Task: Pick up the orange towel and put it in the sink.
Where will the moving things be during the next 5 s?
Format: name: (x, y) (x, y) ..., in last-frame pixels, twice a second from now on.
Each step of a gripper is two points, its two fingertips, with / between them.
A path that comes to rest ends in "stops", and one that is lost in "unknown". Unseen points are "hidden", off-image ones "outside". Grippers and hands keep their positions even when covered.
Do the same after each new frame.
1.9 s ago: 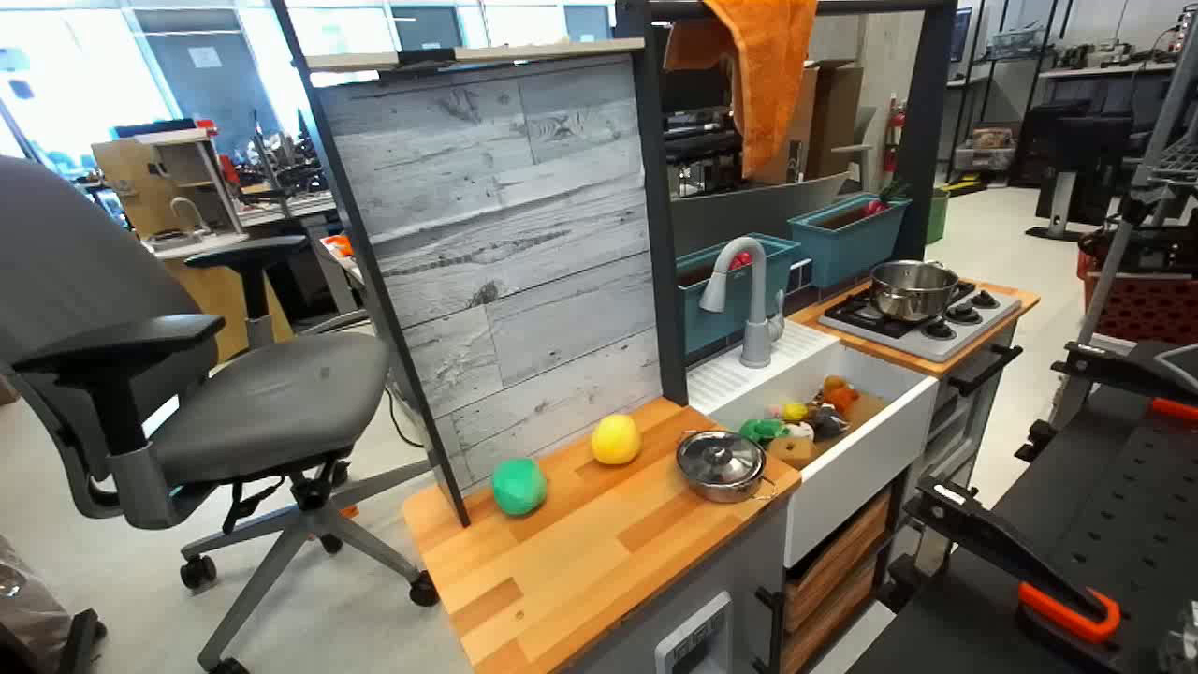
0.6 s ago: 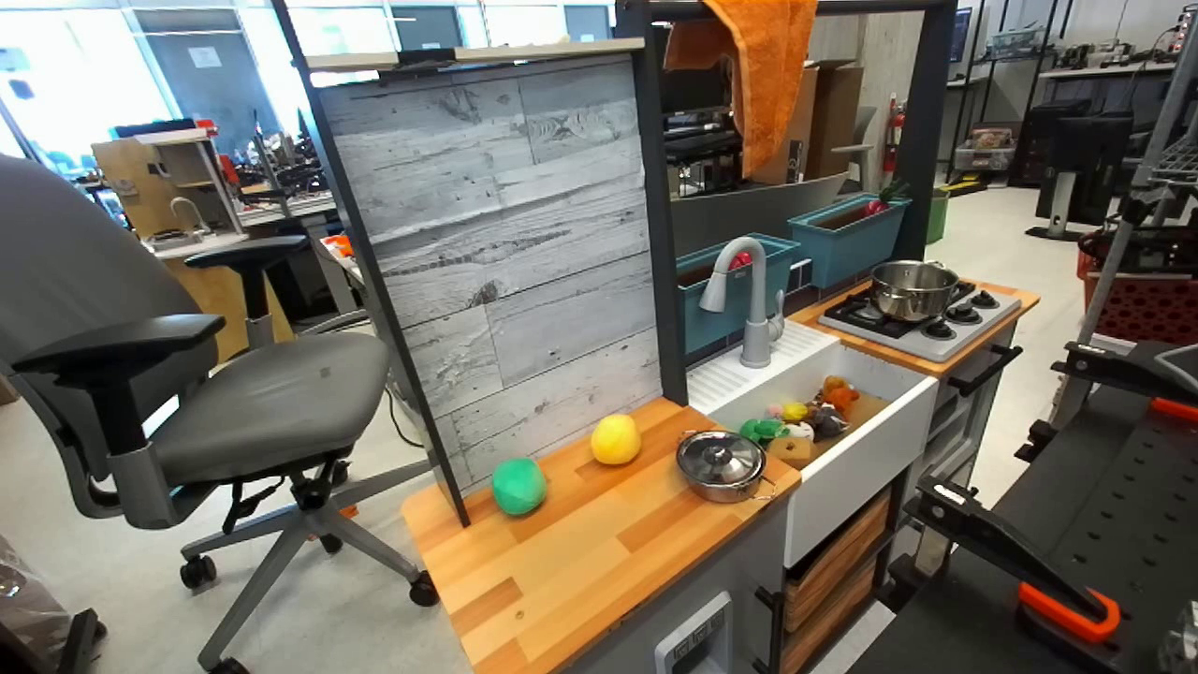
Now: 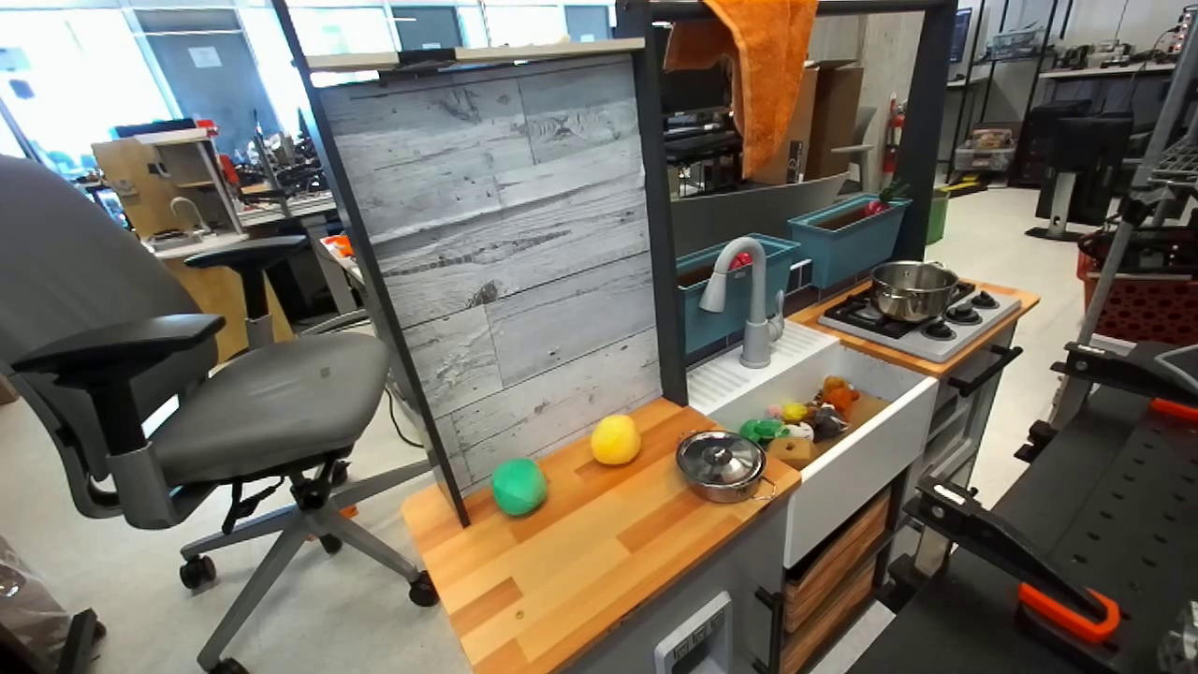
gripper: outside outside outside outside outside outside outside outside outside/(724, 10) outside outside

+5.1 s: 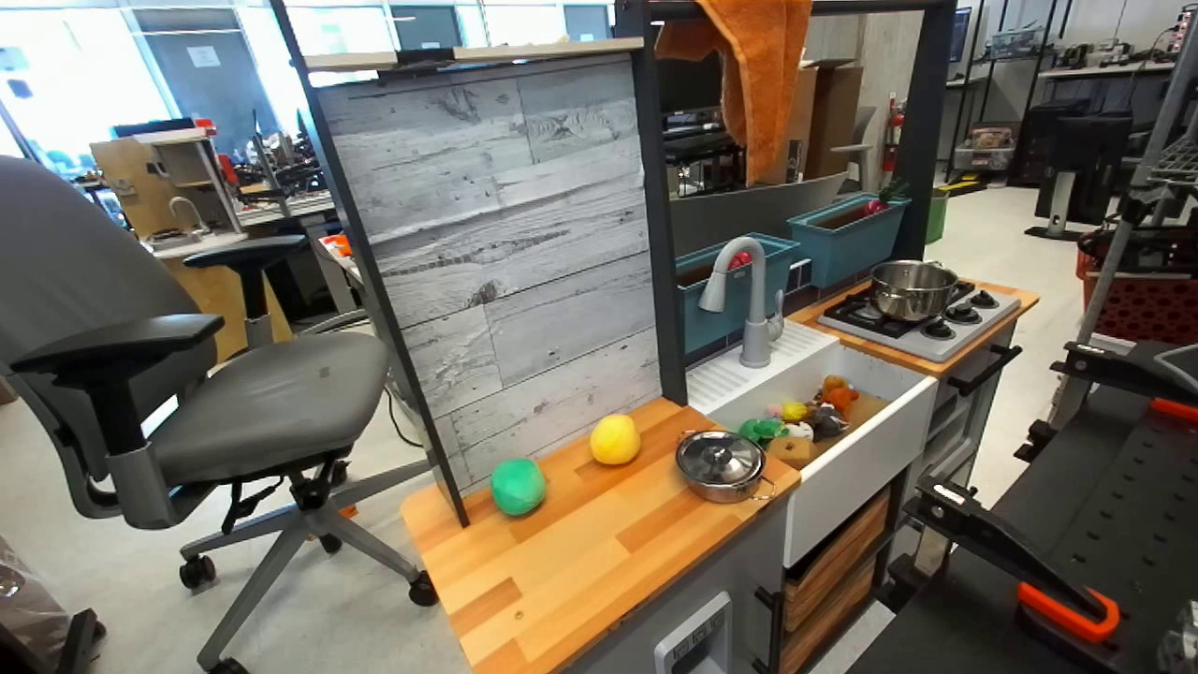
gripper: outside outside (767, 19)/(725, 18) (751, 16)/(724, 13) outside outside outside outside (779, 4)/outside outside outside

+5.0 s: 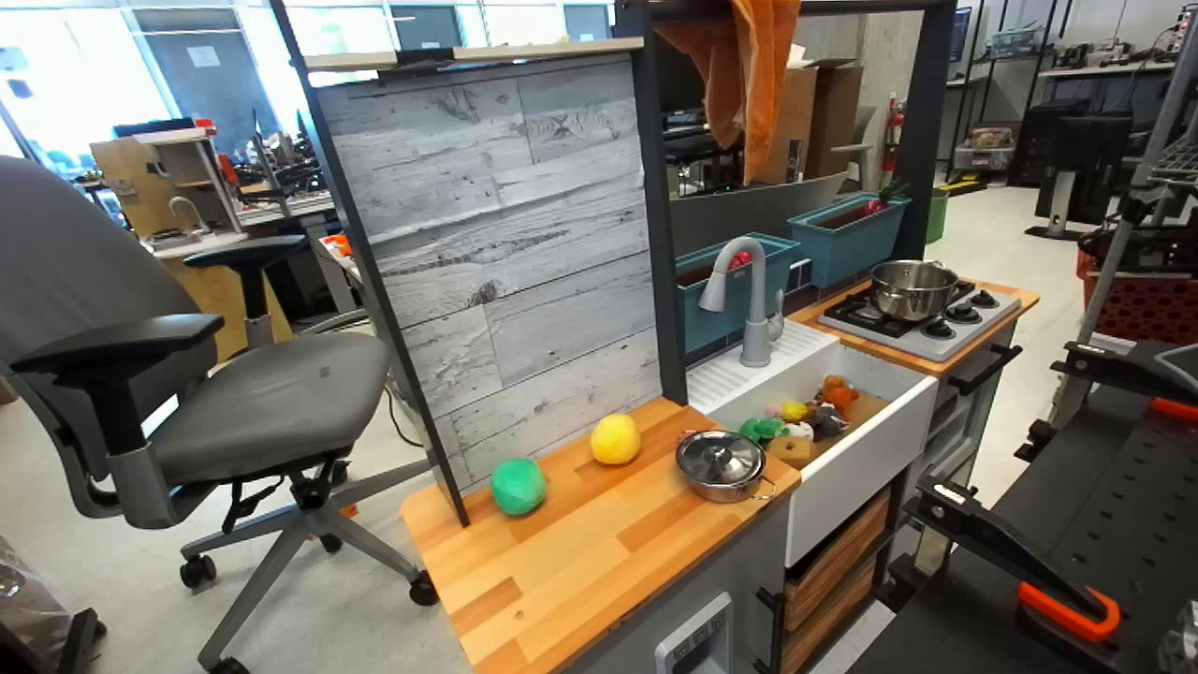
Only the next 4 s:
orange towel: (745, 32) (805, 11) (843, 129) (935, 288) (837, 217) (835, 237) (837, 288) (840, 341) (842, 388)
gripper: outside outside outside (887, 108)/(884, 108) (876, 95)/(873, 95) (843, 126)/(841, 126) (837, 149)/(831, 151) (858, 138)/(814, 151) (866, 127)/(799, 146)

